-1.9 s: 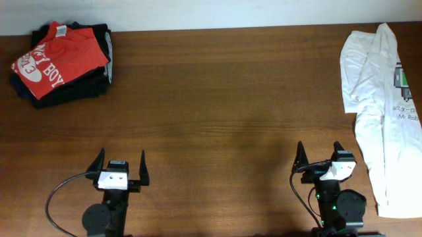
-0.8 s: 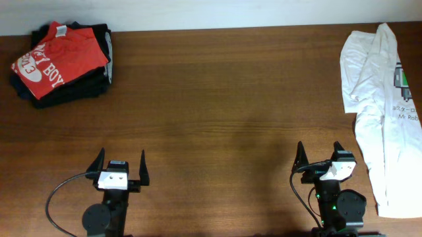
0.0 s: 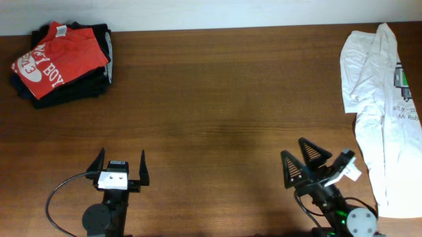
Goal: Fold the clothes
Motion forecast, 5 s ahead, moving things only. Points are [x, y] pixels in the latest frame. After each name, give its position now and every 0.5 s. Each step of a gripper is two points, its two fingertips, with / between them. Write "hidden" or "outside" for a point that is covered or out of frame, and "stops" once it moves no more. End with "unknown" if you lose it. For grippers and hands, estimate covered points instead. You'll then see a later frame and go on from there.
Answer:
white T-shirt with green print: [389, 125] [389, 125] [389, 125] [389, 125] [388, 126] [288, 115] [241, 116] [235, 118] stops
robot's left gripper: [104, 149]/[141, 151] [104, 150]/[141, 151] [104, 150]/[141, 151] [104, 150]/[141, 151] [104, 150]/[141, 151] [104, 150]/[141, 151] [104, 150]/[141, 151] [104, 150]/[141, 151] [110, 148]/[146, 153] [143, 136]/[172, 157] [179, 125]/[210, 139]
robot's right gripper: [286, 151]/[302, 138] [344, 42]/[384, 53] [354, 93]/[375, 98] [352, 93]/[364, 96] [365, 81]/[365, 81] [203, 70]/[203, 70] [166, 126]/[192, 114] [252, 115]/[290, 104] [296, 122]/[336, 125] [303, 121]/[336, 131] [303, 120]/[335, 130]

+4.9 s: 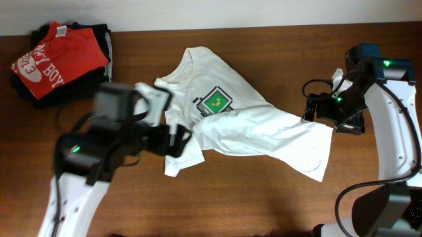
white T-shirt with green print: [233, 118] [233, 118] [233, 118] [233, 118] [234, 119] [228, 127] [186, 145] [162, 155] stops
robot's left gripper: [159, 124]/[192, 135] [179, 146]/[206, 140] [178, 145]/[199, 140] [186, 148]/[197, 146] [184, 145]/[184, 145] [88, 136]/[88, 136] [64, 154]/[64, 154] stops
robot's right gripper: [303, 120]/[335, 130] [303, 121]/[335, 131] [303, 121]/[335, 131] [303, 121]/[335, 131] [302, 122]/[335, 132] [300, 133]/[334, 142] [251, 173]/[273, 173] [238, 182]/[255, 182] [241, 185]/[260, 185] [240, 186]/[251, 186] [245, 174]/[251, 174]

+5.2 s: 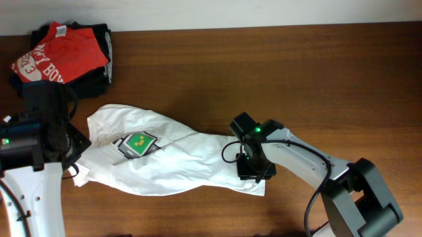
white T-shirt with green print: [162, 155] [162, 155] [162, 155] [168, 146] [181, 158] [181, 159] [180, 158] [183, 156] [177, 164] [164, 165] [178, 150]
robot's left gripper: [65, 158]/[65, 158] [65, 159]/[65, 159] [65, 158]/[65, 158] [55, 156]/[55, 156] [77, 165]/[77, 165] [78, 166]/[78, 166] [77, 165]/[77, 165] [67, 161]/[67, 161] [50, 160]/[50, 160] [21, 140]/[21, 140] [34, 55]/[34, 55]
robot's right gripper: [244, 179]/[255, 178] [244, 183]/[251, 183] [247, 182]/[248, 182] [270, 135]/[270, 135] [253, 175]/[283, 173] [248, 188]/[266, 187] [256, 187]/[257, 187] [269, 149]/[269, 149] [314, 142]/[314, 142] [316, 121]/[316, 121] [309, 77]/[311, 77]

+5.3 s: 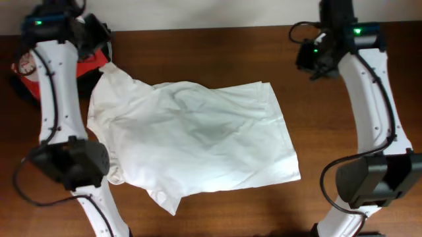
white T-shirt with green print: [190, 140] [190, 140] [190, 140] [190, 140] [199, 136] [215, 129] [224, 128] [233, 126] stops
robot's left gripper: [93, 47]/[108, 36] [104, 91]/[135, 75] [102, 102]/[134, 89] [101, 103]/[133, 90] [101, 103]/[133, 90] [108, 103]/[141, 92] [120, 101]/[157, 92] [120, 176]/[158, 166] [149, 181]/[174, 174] [168, 188]/[176, 186] [159, 182]/[183, 179]
robot's right gripper: [300, 64]/[313, 68] [265, 92]/[282, 94] [262, 109]/[276, 105] [256, 116]/[267, 110] [266, 103]/[266, 103] [318, 47]/[350, 46] [322, 66]/[356, 73] [321, 84]/[358, 96] [288, 127]/[322, 134] [280, 129]/[314, 134] [279, 128]/[313, 133]

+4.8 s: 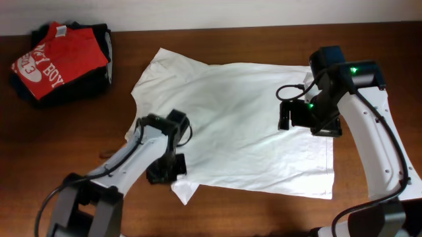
robot's left gripper: [169, 185]/[169, 185] [166, 193]/[186, 190] [168, 179]/[168, 179] [172, 175]/[189, 176] [172, 182]/[198, 181] [195, 158]/[195, 158] [183, 140]/[210, 140] [192, 156]/[213, 156] [204, 141]/[204, 141] [187, 142]/[218, 143] [201, 147]/[220, 148]

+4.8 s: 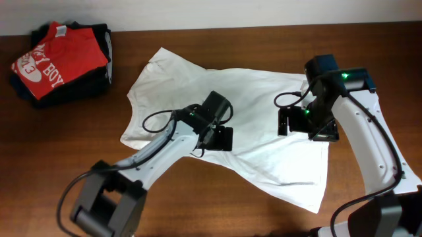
white T-shirt with green print: [232, 123] [232, 123] [231, 125] [228, 130] [226, 134] [224, 138] [226, 138] [227, 134] [229, 123] [229, 118] [229, 118]
robot's left gripper: [196, 141]/[226, 143] [208, 147]/[211, 147] [178, 173]/[178, 173] [139, 196]/[139, 196] [140, 203]/[140, 203] [142, 201]/[142, 201] [142, 201]/[142, 201] [149, 181]/[149, 181] [148, 122]/[148, 122] [136, 108]/[137, 108] [142, 156]/[175, 150]
robot's right gripper: [279, 134]/[313, 139] [279, 134]/[313, 139] [285, 144]/[320, 150] [293, 178]/[329, 186] [309, 174]/[336, 200] [298, 190]/[315, 210] [309, 193]/[309, 194] [335, 166]/[335, 167] [336, 135]/[336, 135] [323, 125]/[326, 127] [299, 128]/[328, 141]

